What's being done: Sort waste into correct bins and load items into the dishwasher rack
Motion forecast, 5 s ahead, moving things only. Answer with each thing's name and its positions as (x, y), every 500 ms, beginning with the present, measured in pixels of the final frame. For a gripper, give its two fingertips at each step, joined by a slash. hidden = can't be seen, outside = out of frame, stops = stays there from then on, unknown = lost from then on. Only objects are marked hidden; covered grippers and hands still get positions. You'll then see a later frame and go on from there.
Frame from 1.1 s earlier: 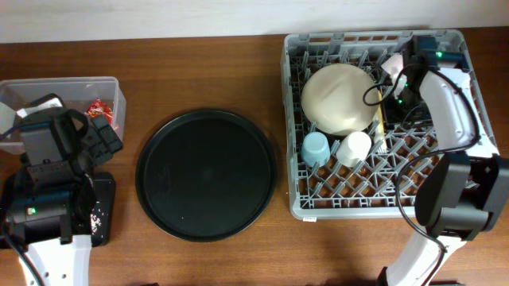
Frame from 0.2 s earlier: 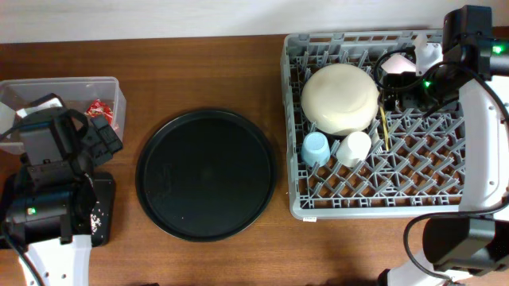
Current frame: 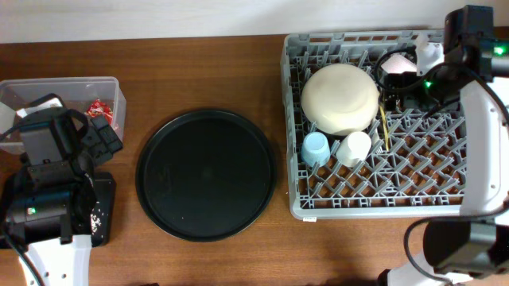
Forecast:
robot's left gripper: (54, 150)/(101, 126) (54, 150)/(101, 126) (54, 150)/(101, 126) (54, 150)/(101, 126) (54, 150)/(101, 126) (54, 150)/(101, 126) (52, 156)/(100, 131) (84, 192)/(128, 173) (135, 178)/(173, 173) (143, 182)/(185, 184) (143, 181)/(185, 185)
robot's right gripper: (379, 101)/(421, 103) (423, 215)/(492, 194) (382, 196)/(441, 179) (357, 168)/(403, 159) (357, 172)/(398, 171) stops

